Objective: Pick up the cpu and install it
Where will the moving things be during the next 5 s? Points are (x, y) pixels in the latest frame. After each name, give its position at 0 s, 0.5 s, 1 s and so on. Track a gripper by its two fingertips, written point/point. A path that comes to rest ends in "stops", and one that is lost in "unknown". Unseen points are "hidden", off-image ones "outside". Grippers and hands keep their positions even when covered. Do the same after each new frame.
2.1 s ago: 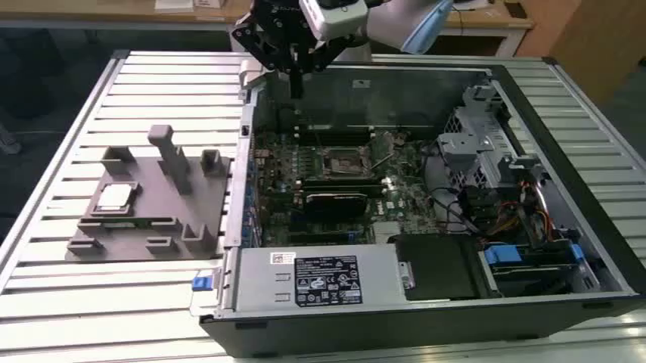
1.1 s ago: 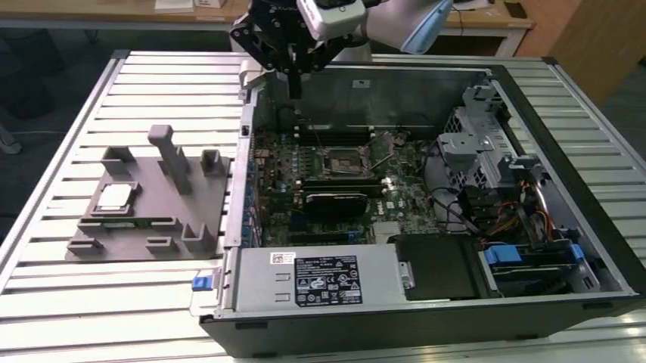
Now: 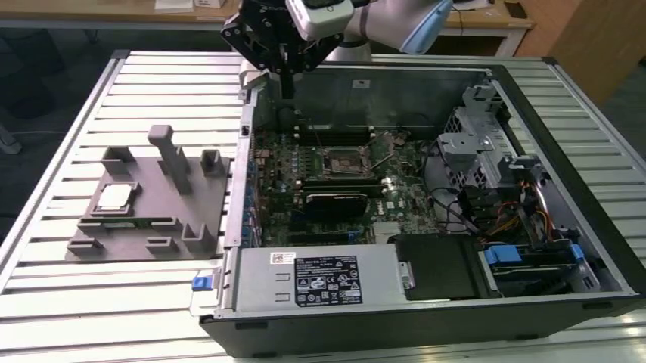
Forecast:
gripper: (290, 95)/(290, 95) (286, 95)/(286, 95) (283, 95)/(282, 95) (279, 95)/(278, 95) (272, 95)/(272, 95) (265, 95)/(265, 95) (258, 95)/(258, 95) (250, 95)/(250, 95) (241, 95)/(241, 95) (231, 95)/(231, 95) (222, 96)/(222, 96)

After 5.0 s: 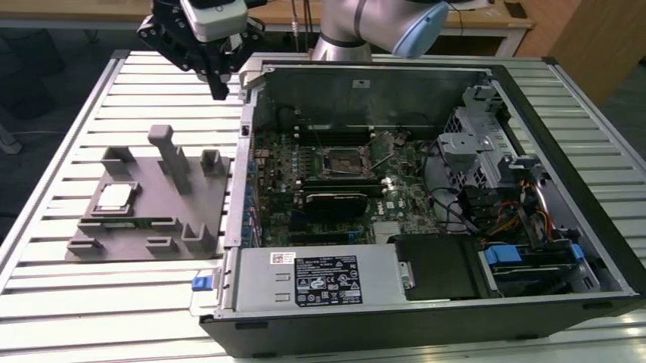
gripper: (222, 96)/(222, 96) (213, 96)/(212, 96) (203, 96)/(202, 96) (193, 96)/(192, 96) (183, 96)/(182, 96) (172, 96)/(172, 96) (162, 96)/(161, 96) (151, 97)/(151, 97) (140, 97)/(139, 97) (130, 98)/(130, 98) (125, 100)/(125, 100)

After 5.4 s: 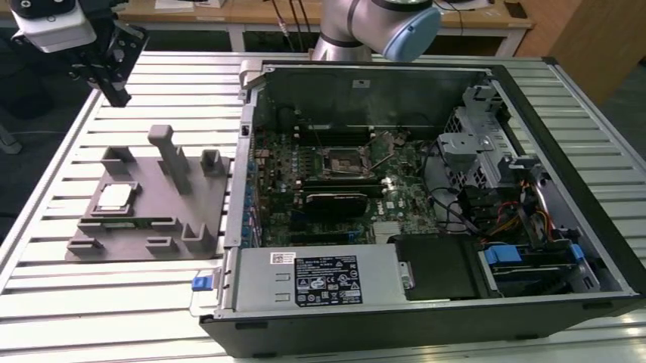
gripper: (123, 103)/(123, 103) (120, 105)/(120, 105) (117, 108)/(117, 108) (115, 110)/(114, 110) (112, 112)/(111, 112) (108, 113)/(108, 113) (104, 116)/(104, 116) (101, 118)/(101, 118) (98, 121)/(98, 121) (96, 124)/(95, 124) (93, 127)/(93, 127)

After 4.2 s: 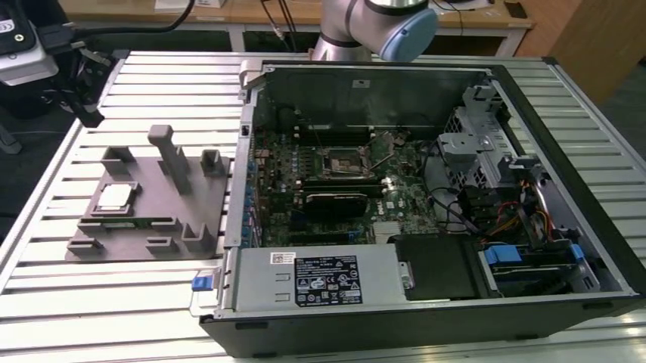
gripper: (97, 122)/(97, 122) (95, 125)/(94, 125) (92, 128)/(92, 128) (90, 131)/(90, 131) (91, 135)/(90, 135) stops

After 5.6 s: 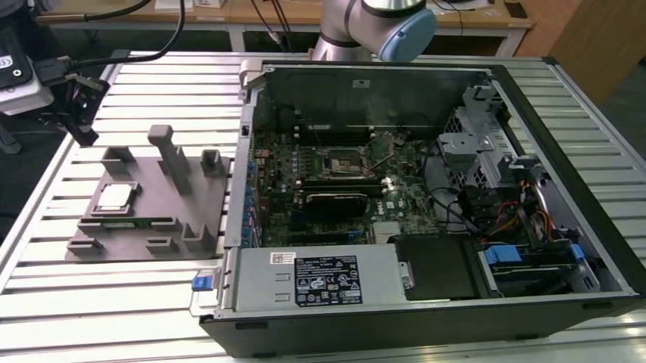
gripper: (92, 141)/(91, 141) (92, 142)/(91, 142) (92, 144)/(92, 143) (93, 146)/(92, 146) (93, 148)/(93, 148) (94, 151)/(93, 151) (94, 153)/(94, 153) (95, 156)/(95, 156) (96, 158)/(95, 158) stops

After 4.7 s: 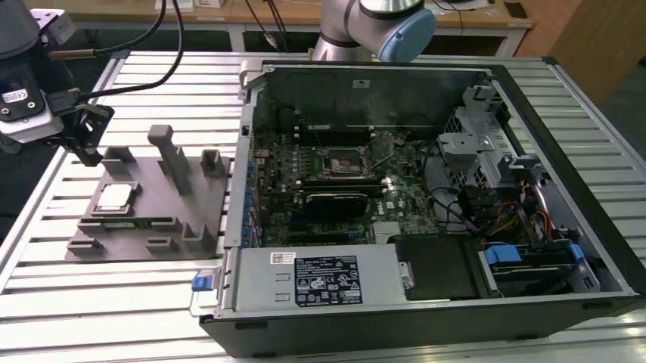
gripper: (96, 161)/(96, 161) (97, 164)/(96, 164) (97, 166)/(97, 166) (98, 168)/(98, 168) (99, 172)/(99, 171) (100, 175)/(100, 175) (101, 177)/(101, 177) (103, 181)/(102, 181) (104, 184)/(104, 184) stops

